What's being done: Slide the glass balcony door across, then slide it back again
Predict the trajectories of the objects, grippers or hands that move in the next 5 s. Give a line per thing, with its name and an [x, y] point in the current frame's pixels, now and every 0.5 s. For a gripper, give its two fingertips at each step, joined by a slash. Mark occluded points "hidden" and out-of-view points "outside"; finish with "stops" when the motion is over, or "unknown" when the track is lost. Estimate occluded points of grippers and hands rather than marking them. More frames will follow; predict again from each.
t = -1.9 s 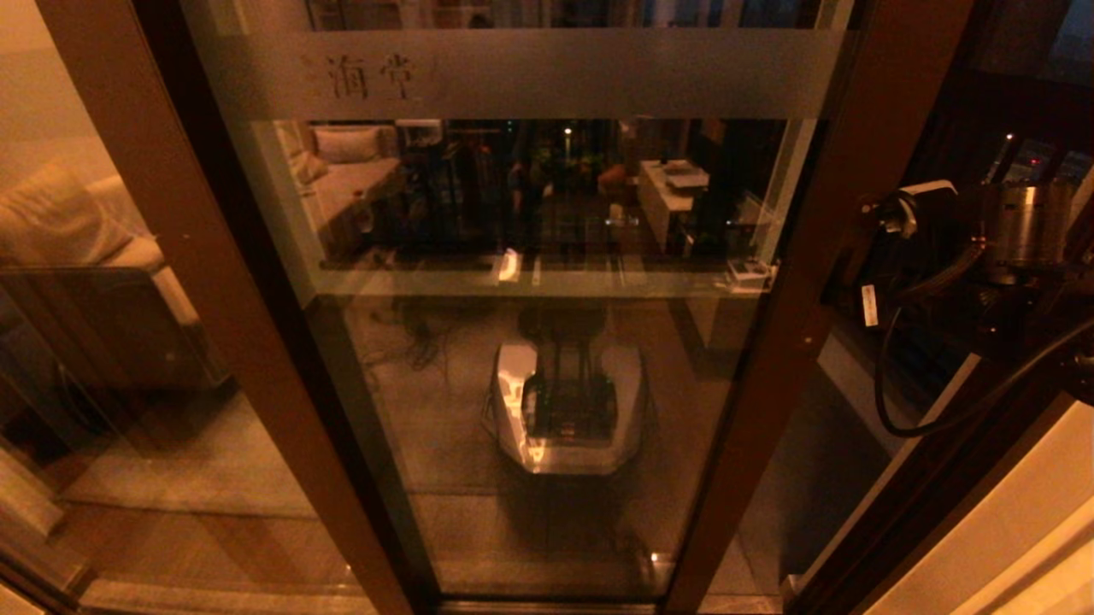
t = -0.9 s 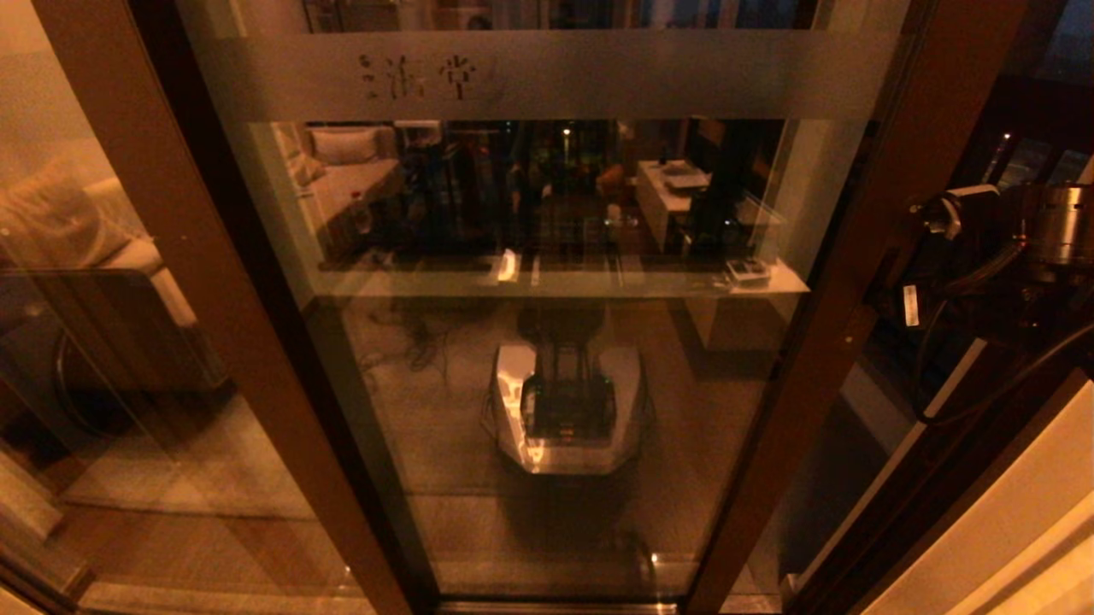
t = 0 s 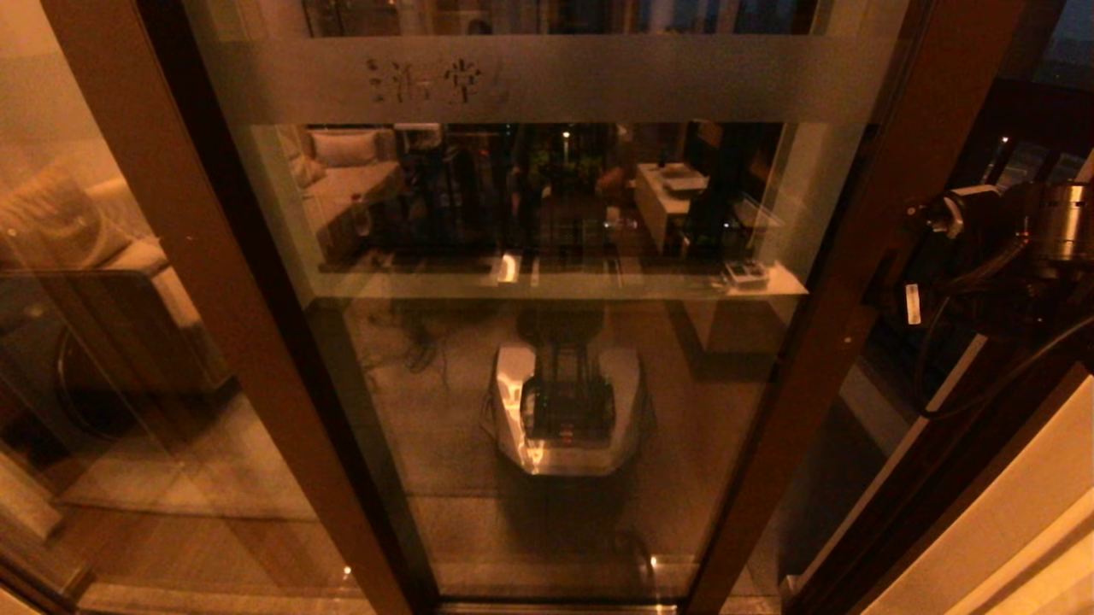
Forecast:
sliding glass balcony door: [480, 294] [495, 295] [511, 295] [535, 294] [540, 297] [545, 293] stops
right gripper: [887, 273]/[875, 299] [901, 271]/[888, 298] [916, 270]/[903, 297] [940, 270]/[926, 297] [940, 270]/[927, 298] [954, 272]/[940, 300] [985, 277]/[972, 303] outside outside [1043, 283]/[1030, 307] [968, 268]/[954, 294]

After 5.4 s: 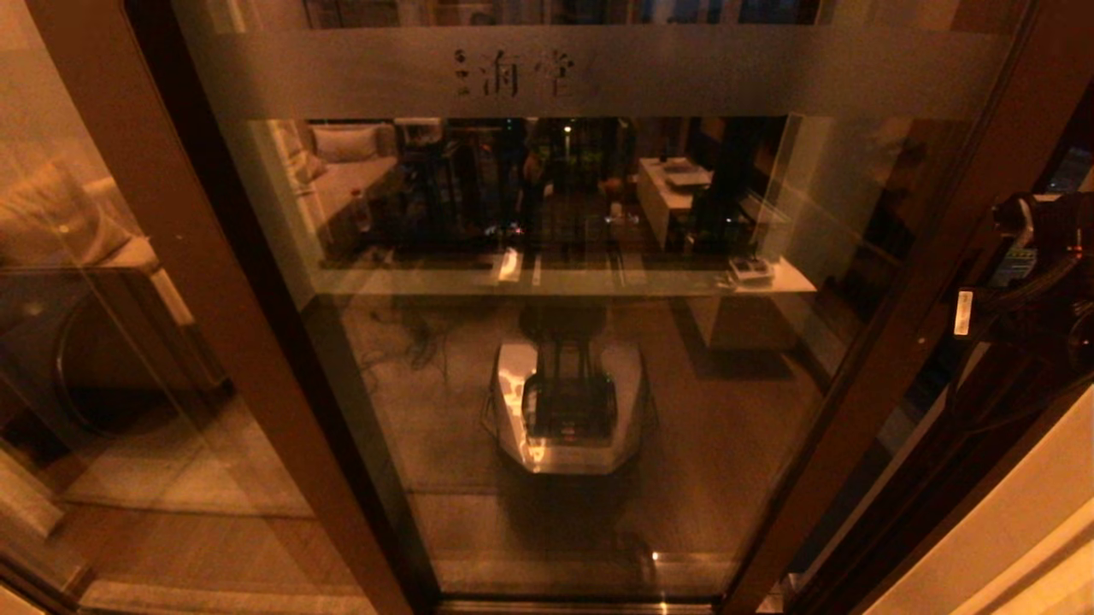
sliding glass balcony door: [552, 290] [552, 290] [552, 290] [552, 290] [552, 290] [552, 290] [552, 290] [554, 292] [561, 293] [575, 293] [613, 292]
right gripper: [971, 265]/[957, 290] [973, 258]/[959, 283] [968, 256]/[954, 282] [968, 256]/[954, 282] [968, 256]/[954, 282] [965, 257]/[951, 283] [966, 258]/[952, 284] [964, 258]/[951, 284] [967, 259]/[954, 284] [979, 260]/[965, 285] [1015, 260]/[1002, 285]

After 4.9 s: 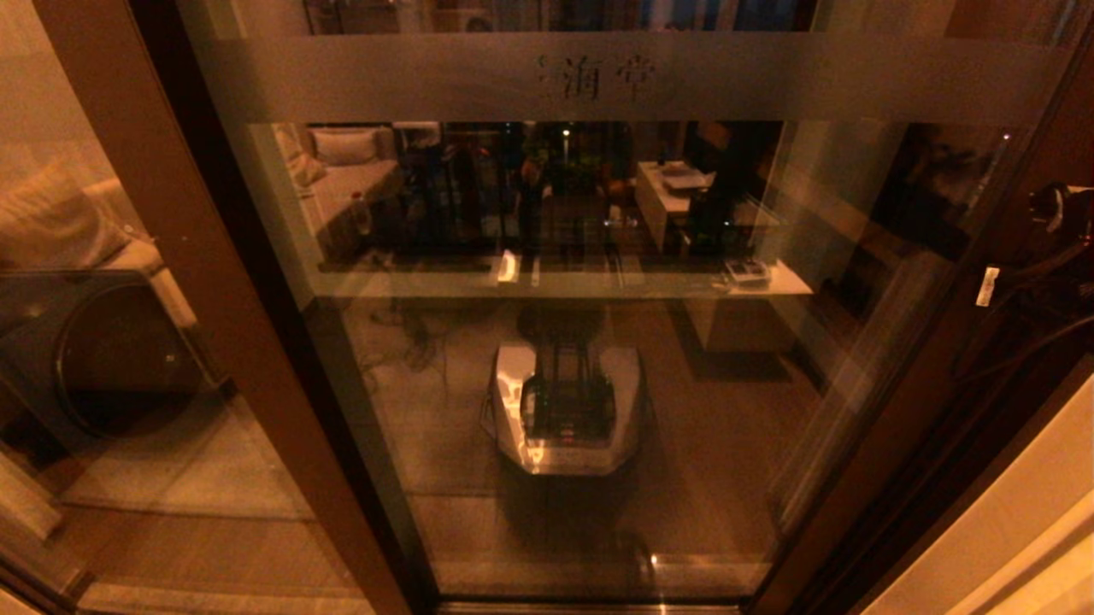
sliding glass balcony door: [603, 292] [639, 292] [650, 290] stops
right gripper: [1007, 260]/[993, 285] [1039, 260]/[1025, 285] [1051, 266]/[1037, 292] [1068, 263]/[1055, 289] outside outside outside outside outside outside outside

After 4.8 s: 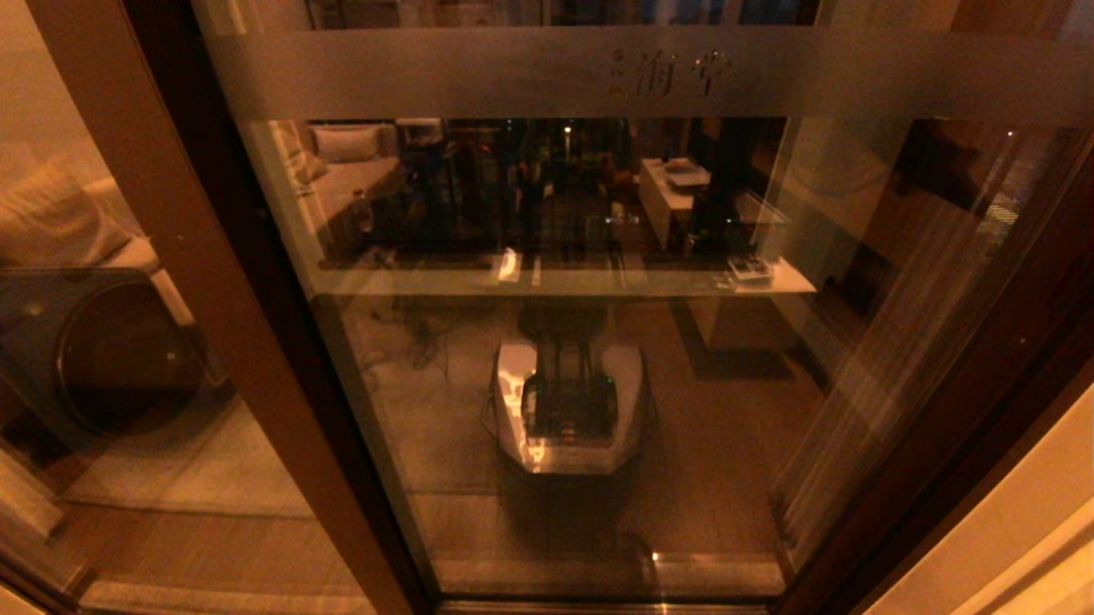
right gripper: outside outside [1082, 262]/[1069, 288] [1069, 261]/[1055, 287] [1061, 263]/[1047, 289] [1058, 263]/[1045, 289] [1057, 263]/[1043, 288] [1058, 261]/[1044, 287] outside outside outside

